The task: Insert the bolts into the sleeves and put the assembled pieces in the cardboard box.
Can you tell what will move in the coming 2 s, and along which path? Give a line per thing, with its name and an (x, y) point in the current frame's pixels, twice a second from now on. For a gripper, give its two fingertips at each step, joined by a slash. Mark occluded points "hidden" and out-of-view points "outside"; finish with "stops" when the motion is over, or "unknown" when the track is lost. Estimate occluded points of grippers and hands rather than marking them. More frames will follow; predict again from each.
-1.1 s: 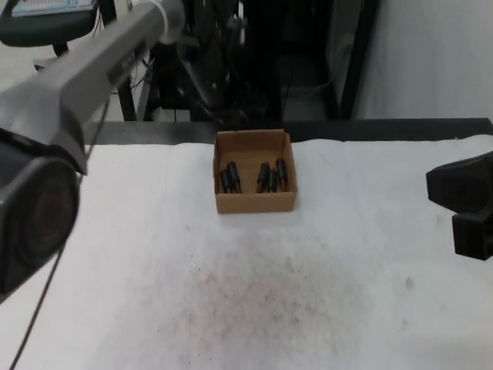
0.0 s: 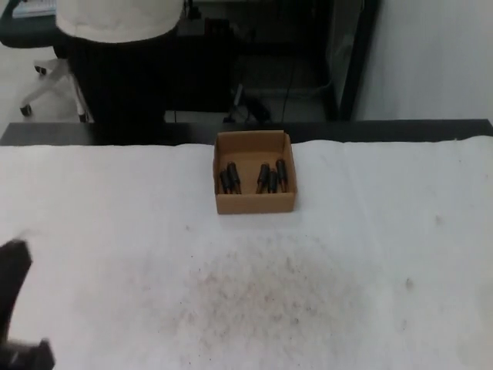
left gripper: (22, 243)/(46, 341) (49, 281)/(62, 327) (75, 321)/(80, 325) (94, 355)/(98, 358) (92, 355)/(97, 358)
right gripper: outside outside outside (469, 332)/(476, 329) (466, 308)/(474, 304)

